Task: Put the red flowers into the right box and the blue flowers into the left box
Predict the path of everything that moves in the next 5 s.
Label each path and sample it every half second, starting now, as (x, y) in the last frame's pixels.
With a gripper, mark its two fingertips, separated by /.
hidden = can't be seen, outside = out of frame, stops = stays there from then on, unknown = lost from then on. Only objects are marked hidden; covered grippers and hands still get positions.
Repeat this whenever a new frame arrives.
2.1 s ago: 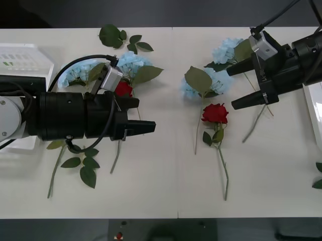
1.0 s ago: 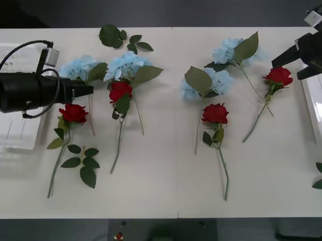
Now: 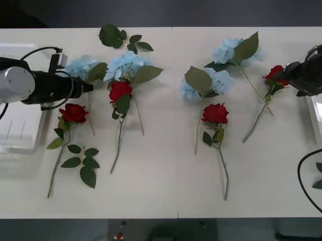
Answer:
blue hydrangea flower: (85, 80) (85, 80) (85, 79) (58, 72) (32, 65) (6, 58) (8, 85) (14, 93) stops
red rose: (271, 93) (272, 94) (273, 94) hidden hidden hidden hidden (319, 79) stops
robot's left gripper: (91, 87)/(71, 88) (99, 89)/(78, 91) (91, 89)/(82, 90) (84, 82)/(84, 82) (31, 44)/(30, 44) outside outside (3, 104)/outside (26, 97)/(9, 97) (72, 131)/(51, 124) (79, 130)/(58, 123)
robot's right gripper: (275, 80)/(297, 93) (269, 89)/(291, 102) (271, 94)/(283, 100) (280, 98)/(281, 98) (303, 80)/(304, 80) outside outside outside (301, 69)/outside (248, 72)/(270, 60) (241, 82)/(264, 72)

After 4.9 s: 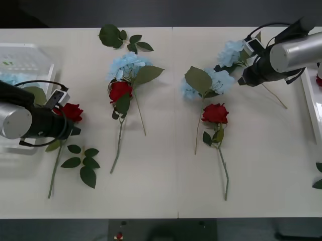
blue hydrangea flower: (246, 60) (246, 60) (246, 60) (249, 54) (253, 35) (269, 51) (269, 76) (264, 82) stops
red rose: (63, 132) (63, 132) (61, 131) (80, 94) (107, 48) (160, 33) (179, 38) (188, 41) (195, 45) (202, 50) (206, 52)
robot's left gripper: (78, 131)/(57, 123) (76, 130)/(58, 125) (69, 127)/(69, 127) (82, 92)/(82, 92) (111, 45)/(111, 45) (169, 20)/(168, 20) (189, 32)/(189, 32) (197, 35)/(197, 36) (217, 49)/(217, 49) stops
robot's right gripper: (241, 82)/(263, 71) (245, 82)/(268, 72) (250, 85)/(262, 79) (258, 82)/(258, 82) (260, 56)/(260, 56) (274, 81)/(274, 81) (281, 101)/(287, 99) (276, 105)/(295, 98) (268, 80)/(276, 75) (253, 111)/(255, 103) (222, 118)/(226, 111)

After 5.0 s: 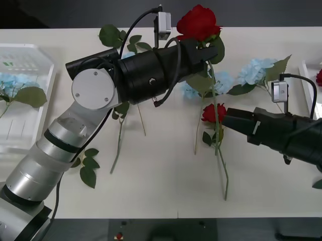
blue hydrangea flower: (134, 79) (134, 79) (134, 79) (134, 79) (134, 79) (134, 79) (134, 79) (134, 79) (139, 75) stops
red rose: (206, 52) (206, 52) (205, 51) (244, 50) (283, 50) hidden hidden hidden hidden hidden hidden
red rose: (121, 110) (121, 110) (121, 110) (121, 110) (121, 110) (121, 110) (121, 110) (121, 110) (124, 102) (130, 58) (155, 35)
robot's left gripper: (215, 49)/(215, 50) (215, 49)/(215, 49) (215, 48)/(215, 48) (194, 52)/(182, 66) (131, 104)/(117, 108) (118, 120)/(97, 121) (138, 126)/(114, 125) (129, 122)/(118, 121) (130, 116)/(130, 116) (134, 73)/(133, 73) (168, 39)/(168, 39)
robot's right gripper: (222, 118)/(226, 111) (197, 104)/(203, 99) (196, 106)/(196, 106) (202, 105)/(202, 105) (286, 96)/(286, 96) outside outside outside (299, 86)/outside (267, 89)/(288, 79) (259, 103)/(279, 92)

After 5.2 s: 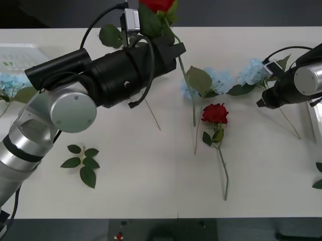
red rose: (169, 31) (172, 37) (174, 40) (174, 40) (174, 40) (174, 40) (174, 40) (178, 40) (219, 43) hidden hidden
robot's left gripper: (183, 47)/(183, 47) (189, 55)/(189, 55) (189, 55)/(189, 55) (189, 55)/(189, 55) (189, 55)/(189, 55) (189, 55)/(189, 56) (190, 56)/(190, 56) (193, 54)/(187, 57) (173, 74)/(156, 84) (126, 82)/(111, 92) (126, 86)/(103, 94)
robot's right gripper: (260, 103)/(280, 93) (256, 98)/(277, 89) (281, 78)/(296, 75) (270, 100)/(276, 89) (227, 108)/(232, 95) (176, 101)/(187, 90) (167, 93)/(171, 89) (169, 91)/(170, 91) (205, 92)/(205, 92) outside outside

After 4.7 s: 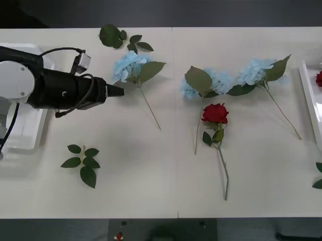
blue hydrangea flower: (138, 76) (138, 76) (138, 76) (138, 76) (142, 76) (124, 66) (72, 40) (20, 14) (17, 43) (15, 72) (13, 95)
blue hydrangea flower: (264, 82) (264, 82) (264, 82) (264, 82) (264, 82) (264, 82) (264, 82) (264, 82) (261, 78) (258, 73) (254, 59)
robot's left gripper: (122, 92)/(103, 100) (138, 85)/(114, 92) (154, 88)/(130, 91) (155, 91)/(136, 93) (144, 91)/(143, 91) (144, 92)/(144, 92) (121, 65)/(121, 65) (13, 29)/(13, 29) outside outside outside
robot's right gripper: outside outside outside outside (306, 89)/outside (273, 86)/(303, 77) (257, 98)/(282, 89) (257, 102)/(281, 93) (256, 106)/(275, 98) (264, 103)/(264, 103) (253, 80)/(253, 80)

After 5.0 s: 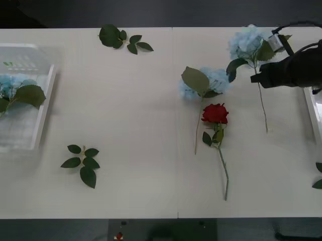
blue hydrangea flower: (254, 59) (231, 28) (187, 13) (161, 9) (158, 9) (158, 9) (158, 8) (138, 9) (80, 14) (24, 13) hidden
robot's left gripper: outside outside (79, 79)/(62, 78) (142, 88)/(126, 81) (157, 85)/(140, 75) (163, 68)/(153, 64) (158, 66)/(158, 66) (154, 66)/(154, 66) (83, 63)/(82, 63) outside outside
robot's right gripper: (253, 80)/(253, 80) (235, 52)/(235, 52) (180, 24)/(180, 24) (150, 21)/(150, 21) (148, 20)/(148, 20) (149, 19)/(149, 19) (149, 19)/(149, 19) (157, 25)/(165, 25) (170, 52)/(181, 54) (189, 96)/(208, 98) (217, 121)/(243, 122)

